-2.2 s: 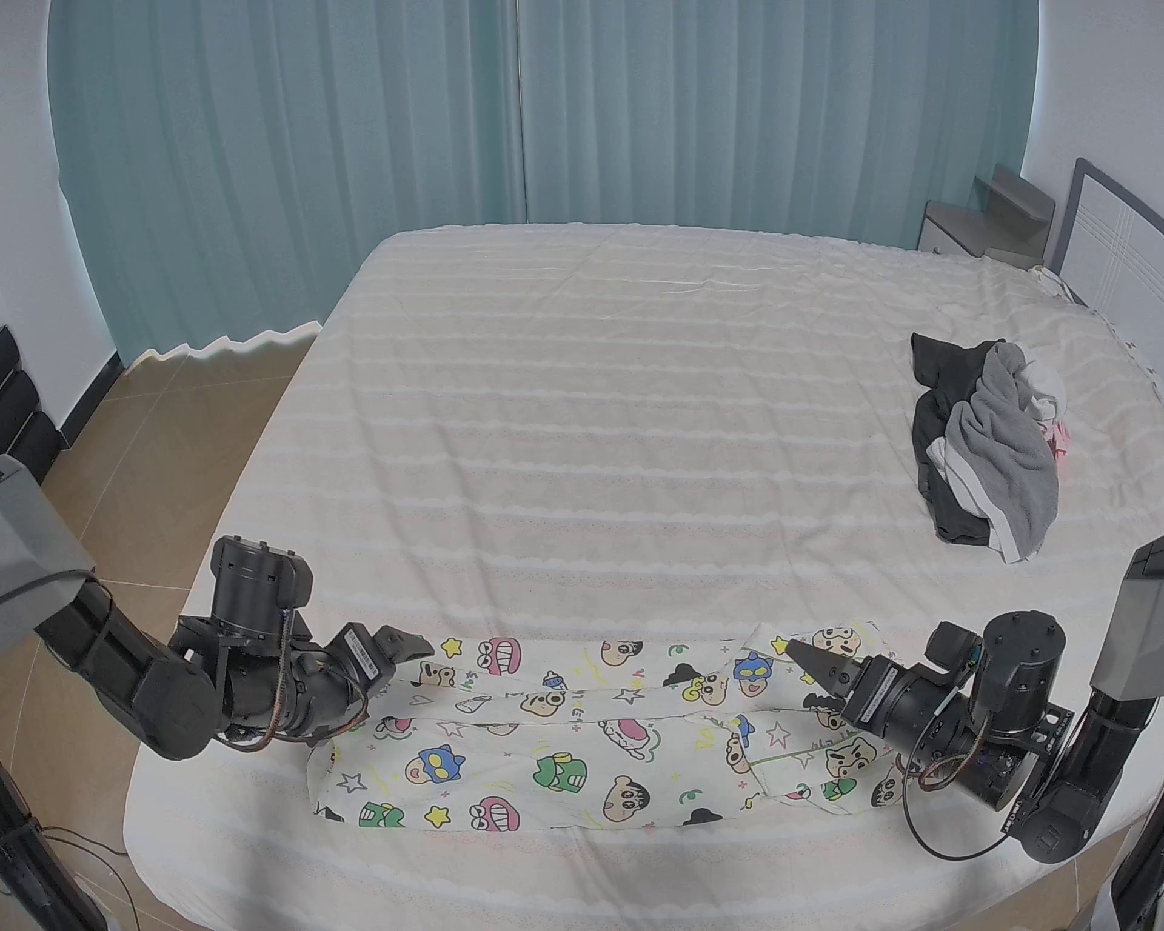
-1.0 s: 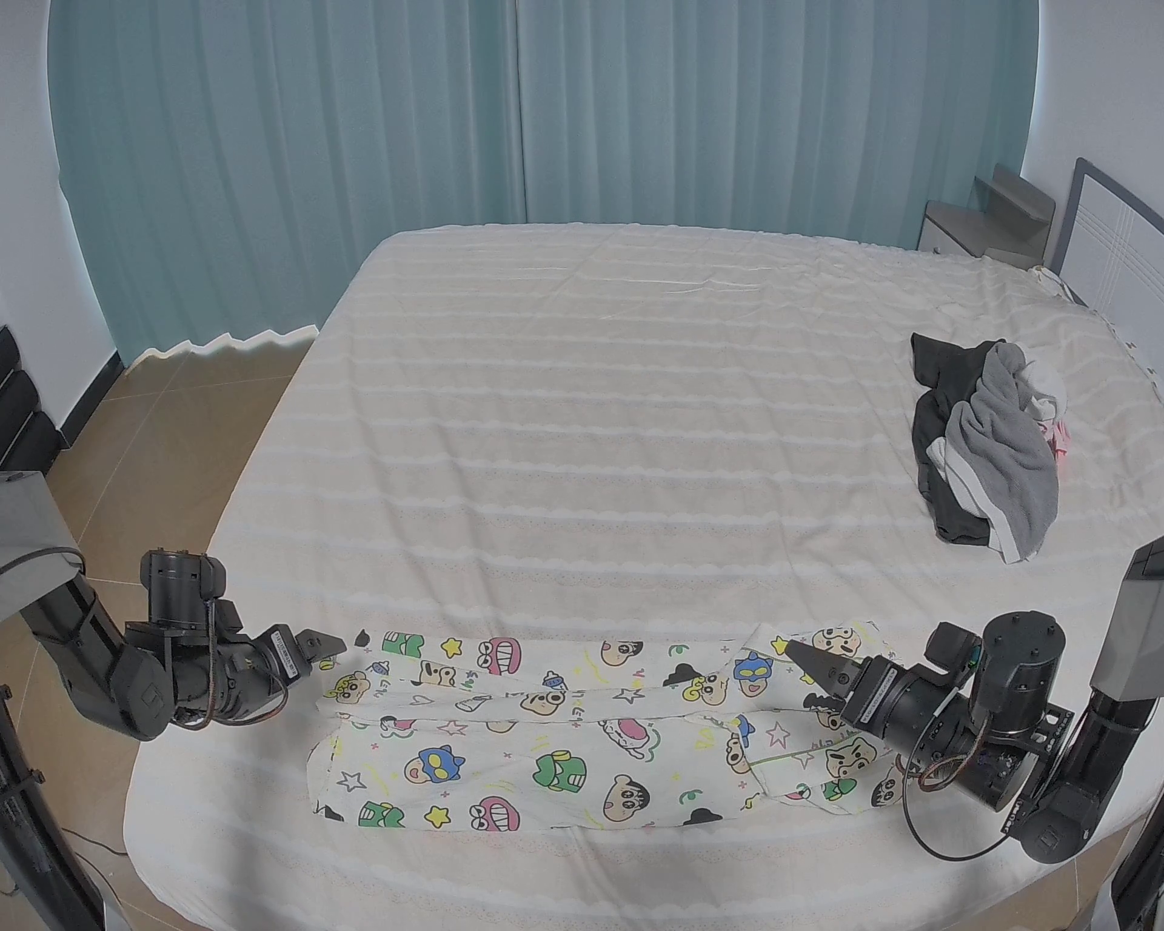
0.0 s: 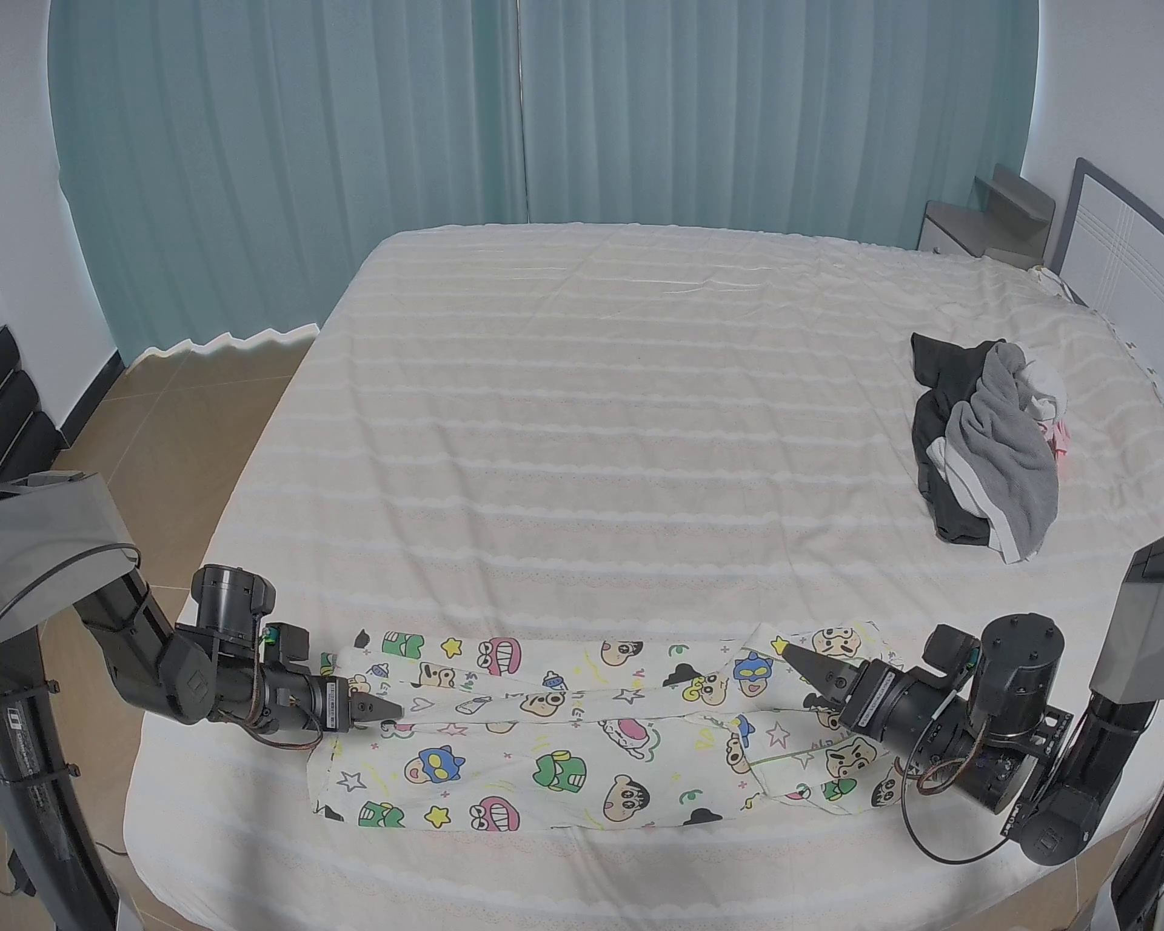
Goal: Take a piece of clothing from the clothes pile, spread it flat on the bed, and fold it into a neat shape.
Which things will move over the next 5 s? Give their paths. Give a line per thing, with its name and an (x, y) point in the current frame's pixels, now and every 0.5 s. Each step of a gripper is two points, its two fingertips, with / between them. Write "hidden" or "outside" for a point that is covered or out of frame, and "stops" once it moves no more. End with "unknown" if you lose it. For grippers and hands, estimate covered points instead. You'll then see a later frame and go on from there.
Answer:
white cartoon-print shirt: (611, 727) (611, 727) (598, 729) (585, 730) (551, 729) (477, 726) (398, 718) (416, 720) (493, 722) (529, 724) (535, 731)
robot's left gripper: (331, 705)/(395, 707) (345, 714)/(411, 717) (382, 729)/(386, 729) (353, 722)/(357, 722) (285, 687)/(289, 686) (197, 650)/(199, 648) (127, 611)/(128, 607) (215, 607)/(218, 604) (398, 603)/(404, 601) (563, 643)/(569, 641) (569, 669)/(642, 642)
robot's right gripper: (791, 639)/(849, 667) (791, 640)/(848, 667) (793, 640)/(851, 668) (796, 637)/(853, 666) (802, 631)/(858, 661) (806, 627)/(861, 657) stops

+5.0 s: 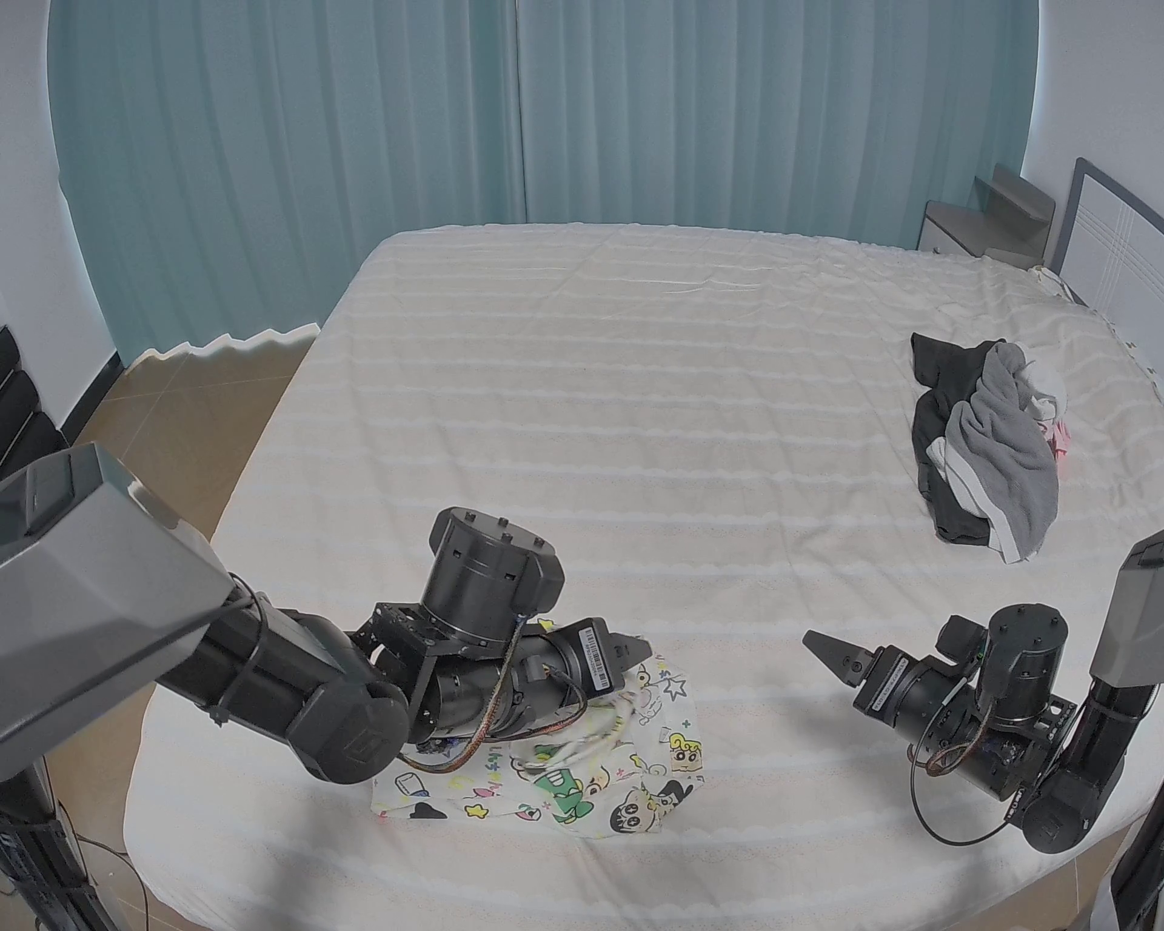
white cartoon-print shirt: (535, 731) (538, 722) (542, 722) (581, 722) (641, 725) (663, 711) (662, 696) stops
robot's left gripper: (569, 669)/(642, 642) (530, 637)/(624, 594) (397, 640)/(465, 580) (342, 653)/(378, 580) (333, 677)/(368, 605) (337, 685)/(373, 615) (340, 687)/(376, 617) stops
robot's right gripper: (812, 626)/(867, 658) (809, 630)/(865, 661) (799, 642)/(857, 670) (771, 672)/(832, 694) (758, 694)/(822, 713) (751, 716)/(818, 731) (732, 719)/(799, 734) (753, 735)/(766, 737) (798, 748)/(802, 748) (787, 737)/(846, 742) (798, 612)/(860, 634)

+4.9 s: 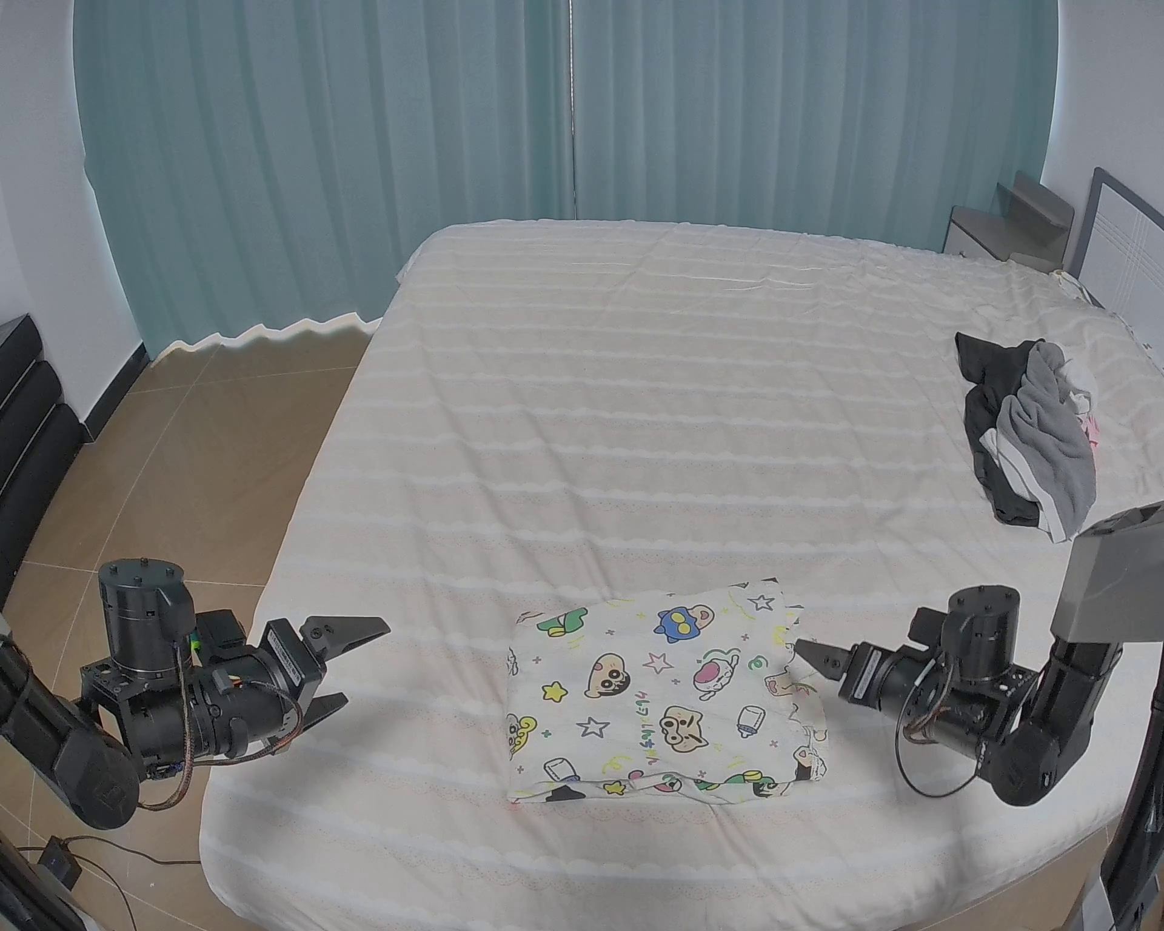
robot's left gripper: (341, 694)/(378, 625) (345, 698)/(382, 629) (347, 702)/(385, 634) (347, 702)/(386, 634) (348, 703)/(386, 635) (349, 704)/(387, 636) (353, 703)/(392, 636) (413, 688)/(476, 650) (496, 688)/(563, 659) (549, 707)/(615, 677) (577, 696)/(581, 694)
robot's right gripper: (800, 635)/(863, 654) (758, 530)/(819, 564) (713, 573)/(776, 600) (714, 575)/(777, 602) (746, 595)/(750, 596) (762, 587)/(767, 589) (756, 588)/(815, 615) (786, 659)/(844, 672) (746, 696)/(804, 703) (697, 696)/(750, 701) (725, 692)/(729, 693)

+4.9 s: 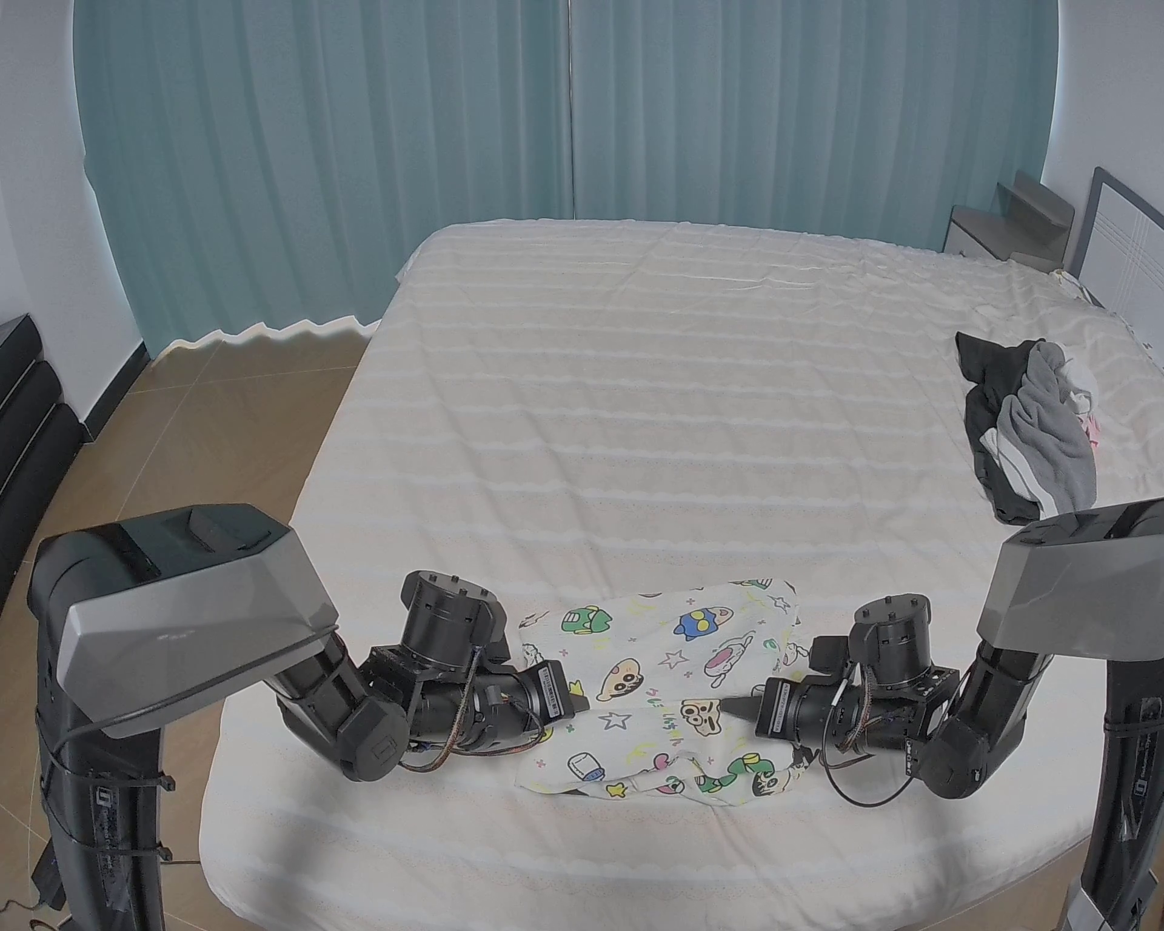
white cartoon-print shirt: (664, 696) (662, 696) (660, 696) (658, 696) (657, 696) (667, 700) (686, 704) (674, 728) (662, 753) stops
robot's left gripper: (578, 698)/(582, 696) (570, 695)/(575, 693) (583, 704)/(588, 702) (584, 700)/(589, 697) (593, 703)/(598, 700) (607, 696)/(612, 694) (621, 692)/(627, 690) (597, 740)/(603, 738) (574, 759)/(579, 757) (559, 767)/(567, 764) (495, 778)/(576, 747)
robot's right gripper: (724, 694)/(728, 695) (723, 691)/(727, 692) (726, 689)/(731, 691) (728, 686)/(732, 687) (732, 685)/(736, 686) (742, 668)/(747, 669) (760, 660)/(764, 661) (753, 719)/(757, 720) (744, 757)/(749, 758) (742, 771)/(753, 771) (738, 746)/(800, 751)

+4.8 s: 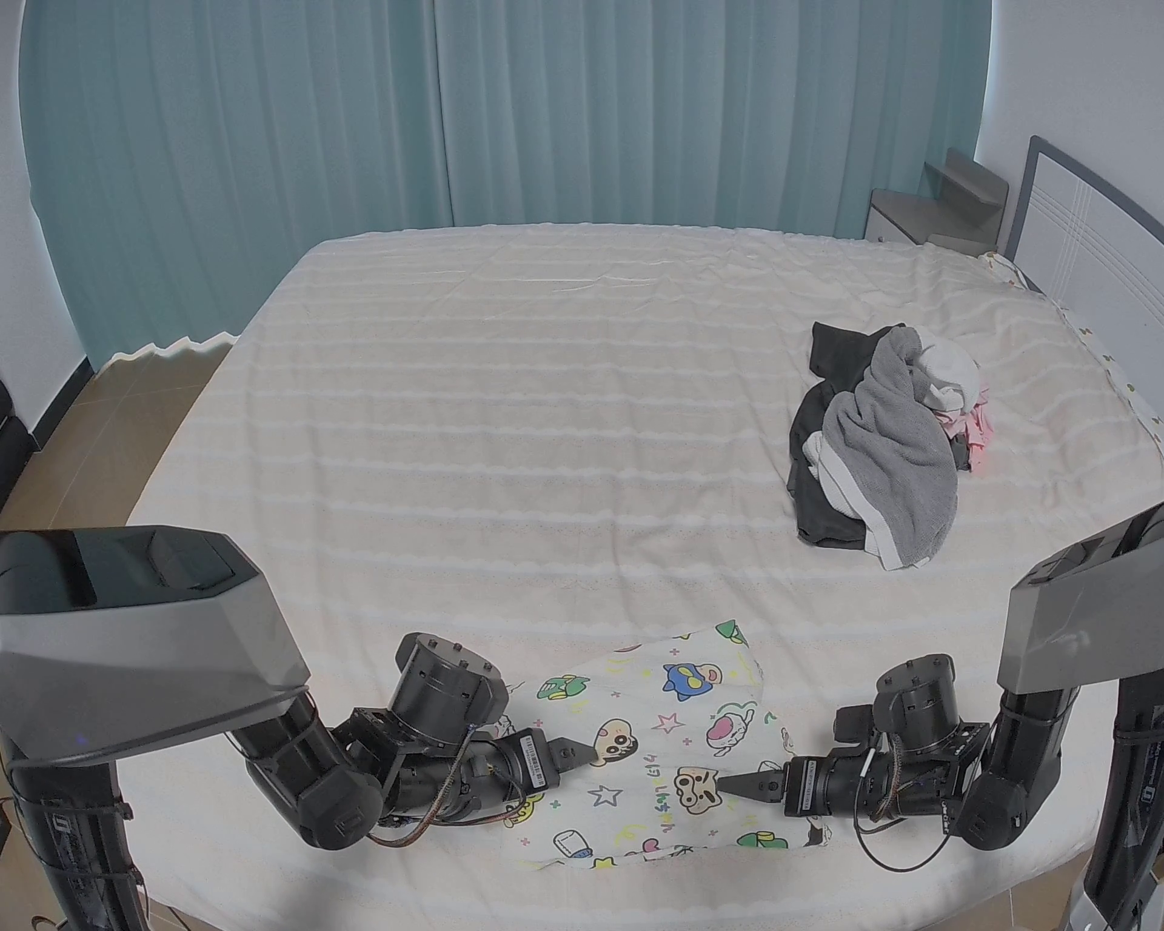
robot's left gripper: (512, 778)/(590, 750) (478, 745)/(555, 705) (514, 740)/(591, 688) (531, 802)/(608, 753) (531, 832)/(614, 790) (470, 744)/(557, 701) (246, 680)/(314, 615) (8, 699)/(31, 638) (5, 773)/(55, 765) (40, 778)/(111, 806) (41, 778)/(114, 809)
robot's right gripper: (720, 773)/(782, 775) (776, 689)/(837, 695) (725, 590)/(788, 602) (668, 599)/(730, 622) (678, 613)/(741, 636) (747, 566)/(810, 595) (944, 538)/(1002, 574) (1116, 608)/(1154, 634) (1126, 736)/outside (1103, 773)/(1159, 730) (1093, 783)/(1158, 732)

